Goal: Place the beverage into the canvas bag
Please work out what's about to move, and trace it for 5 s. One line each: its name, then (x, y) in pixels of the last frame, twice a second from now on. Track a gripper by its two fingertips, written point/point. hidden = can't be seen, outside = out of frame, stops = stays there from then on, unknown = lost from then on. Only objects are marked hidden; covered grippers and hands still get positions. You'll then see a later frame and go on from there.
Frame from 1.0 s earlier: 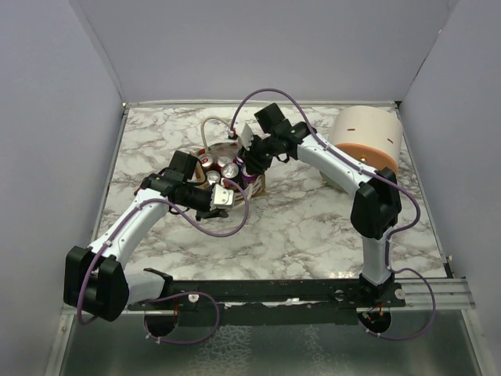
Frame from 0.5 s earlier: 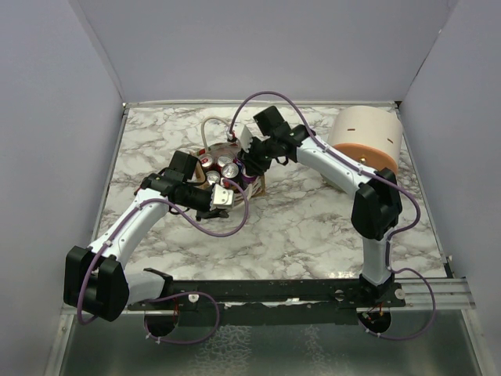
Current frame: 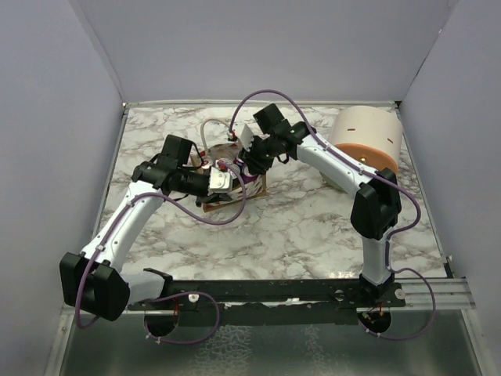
robot's left gripper: (233, 197)/(232, 200) (232, 195)/(232, 197) (231, 190)/(231, 193) (225, 182)/(225, 184) (213, 167)/(218, 179) (191, 145)/(211, 167) (151, 131)/(183, 141) (138, 120)/(172, 126) (135, 117)/(169, 122) (142, 122)/(174, 126) (142, 125)/(174, 131)
robot's right gripper: (251, 172)/(253, 164) (251, 173)/(254, 165) (251, 163)/(254, 154) (265, 158)/(271, 145) (304, 144)/(319, 127) (327, 135)/(353, 120) (331, 126)/(359, 116) (339, 114)/(370, 106) (340, 115)/(371, 107) (341, 117)/(373, 109) (352, 123)/(384, 117)

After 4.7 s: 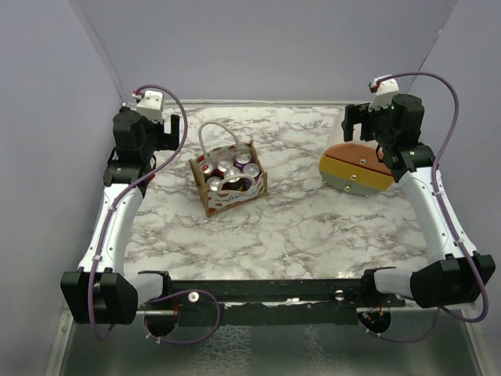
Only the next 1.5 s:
robot's left gripper: (143, 124)/(175, 129) (137, 124)/(171, 130) (133, 128)/(169, 135) (134, 132)/(169, 139)
robot's right gripper: (344, 122)/(376, 116) (355, 121)/(388, 112) (353, 139)/(386, 125) (354, 146)/(387, 131)

